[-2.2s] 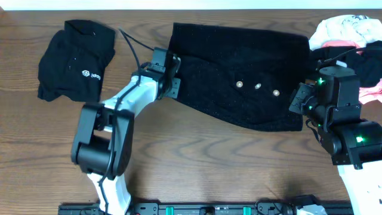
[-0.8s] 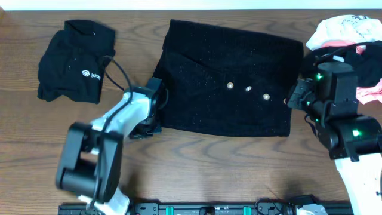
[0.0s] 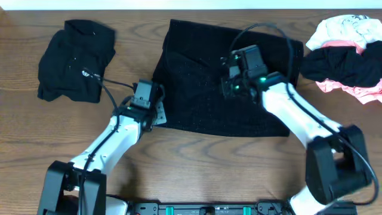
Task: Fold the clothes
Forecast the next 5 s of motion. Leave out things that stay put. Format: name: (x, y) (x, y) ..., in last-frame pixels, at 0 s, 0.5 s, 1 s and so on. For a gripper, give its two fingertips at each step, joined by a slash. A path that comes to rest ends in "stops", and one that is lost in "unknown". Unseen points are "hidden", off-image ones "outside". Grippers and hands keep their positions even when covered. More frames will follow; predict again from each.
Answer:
robot's left gripper: (154, 113)/(155, 113) (157, 118)/(157, 118) (157, 119)/(157, 119) (157, 119)/(157, 119) (157, 119)/(157, 119) (157, 119)/(157, 119) (157, 119)/(157, 119) (156, 119)/(157, 119) (156, 120)/(157, 120) (155, 131)/(155, 131) (140, 121)/(147, 120)
robot's right gripper: (221, 86)/(221, 86) (209, 94)/(221, 89) (202, 94)/(219, 92) (194, 87)/(209, 93) (191, 75)/(197, 78) (177, 75)/(177, 75) (162, 80)/(177, 85) (214, 75)/(239, 85) (259, 96)/(286, 110) (260, 95)/(287, 109) (273, 108)/(302, 124)

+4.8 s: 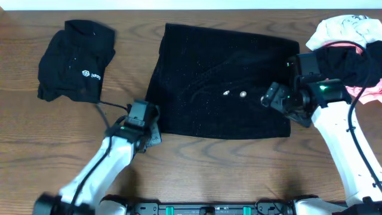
black buttoned garment: (223, 84) (223, 84) (223, 84) (223, 84) (223, 84) (223, 84) (223, 83) (222, 88) (222, 95) (223, 98) (226, 91)
robot's left gripper: (149, 133)/(149, 133) (133, 123)/(148, 119) (142, 123)/(154, 119) (149, 122)/(153, 121) (150, 122)/(152, 122) (150, 122)/(153, 122) (151, 122)/(152, 122) (147, 112)/(147, 112) (141, 125)/(141, 125) (142, 108)/(142, 108) (157, 77)/(158, 77)
robot's right gripper: (269, 101)/(296, 116) (274, 118)/(303, 133) (277, 120)/(303, 135) (283, 128)/(307, 144) (280, 120)/(302, 137) (273, 122)/(292, 137) (272, 129)/(272, 129) (277, 117)/(278, 117) (284, 123)/(284, 123) (292, 120)/(292, 120) (299, 105)/(299, 106)

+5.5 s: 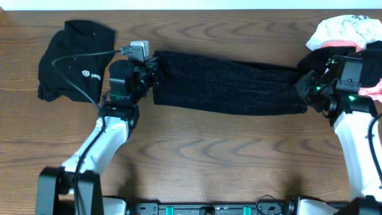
black buttoned garment: (229, 84) (229, 82) (230, 78) (230, 76) (231, 75) (231, 74) (230, 78) (230, 77) (230, 77) (230, 77) (220, 79)
robot's left gripper: (160, 56)/(161, 56) (165, 52)/(165, 52) (166, 49)/(167, 49) (139, 35)/(162, 34) (158, 59)/(168, 60) (170, 76)/(171, 76) (168, 92)/(169, 92) (161, 77)/(162, 77) (163, 70)/(164, 70) (174, 74)/(174, 75) (170, 84)/(170, 84)
robot's right gripper: (299, 85)/(299, 85) (293, 73)/(293, 73) (288, 65)/(288, 66) (287, 43)/(305, 62) (295, 62)/(311, 74) (281, 80)/(281, 80) (278, 99)/(278, 99) (283, 89)/(283, 89) (281, 74)/(281, 74) (277, 76)/(277, 76) (267, 82)/(267, 82)

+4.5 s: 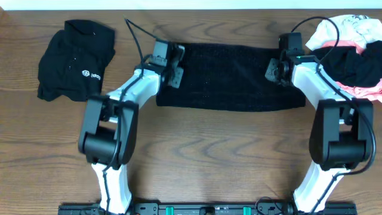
black buttoned garment: (230, 77) (220, 79) (211, 82) (208, 82) (209, 82) (209, 82) (209, 82) (209, 82) (202, 83) (222, 76) (243, 70)
robot's left gripper: (174, 74)/(174, 75) (170, 84)/(170, 84) (151, 87)/(152, 87) (148, 84)/(149, 84) (147, 83)/(147, 83) (144, 77)/(145, 77) (144, 80)/(145, 80) (145, 80)/(146, 80) (145, 79)/(146, 79) (145, 78)/(146, 78) (136, 59)/(136, 59)
robot's right gripper: (277, 76)/(277, 76) (267, 82)/(267, 82) (245, 89)/(245, 89) (253, 80)/(253, 80) (260, 83)/(260, 83) (272, 59)/(301, 67) (287, 68)/(310, 74) (270, 75)/(286, 79) (249, 82)/(265, 84) (259, 88)/(259, 89) (303, 60)/(304, 60)

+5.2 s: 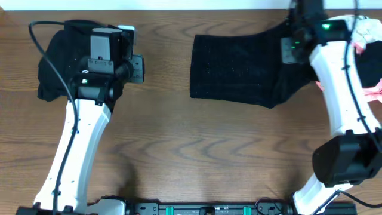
black buttoned garment: (251, 67) (225, 65) (218, 65) (214, 64) (214, 64) (213, 64) (206, 62) (203, 62) (200, 63) stops
robot's left gripper: (133, 60)/(133, 60) (131, 66)/(132, 66) (136, 68)/(137, 68) (157, 72)/(158, 72) (184, 78)/(184, 78) (185, 83)/(185, 83) (185, 83)/(185, 83) (174, 69)/(175, 69) (145, 56)/(145, 56) (139, 66)/(140, 66) (142, 68)/(142, 68)
robot's right gripper: (296, 54)/(297, 53) (249, 52)/(249, 52) (231, 57)/(232, 57) (226, 57)/(227, 57) (225, 58)/(226, 57) (220, 55)/(221, 55) (200, 51)/(201, 51) (200, 52)/(201, 52) (171, 58)/(196, 49) (190, 46)/(198, 44) (192, 63)/(192, 63)

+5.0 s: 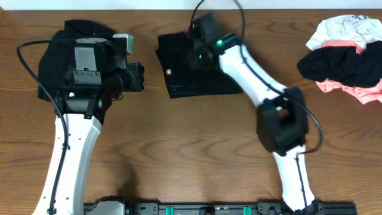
robot's left gripper: (142, 68)/(142, 68) (141, 69)/(142, 69) (142, 66)/(166, 65) (148, 69)/(165, 63) (152, 73)/(168, 67) (158, 71)/(171, 65) (157, 70)/(170, 64) (161, 73)/(176, 67) (166, 73)/(180, 68) (172, 74)/(175, 72) (168, 64)/(169, 63)
robot's right gripper: (192, 63)/(192, 63) (179, 72)/(179, 72) (217, 42)/(225, 42) (238, 44)/(238, 44) (241, 55)/(241, 55) (238, 64)/(238, 64) (234, 66)/(234, 66) (234, 67)/(234, 67) (230, 67)/(230, 67) (223, 68)/(223, 68) (231, 69)/(231, 69)

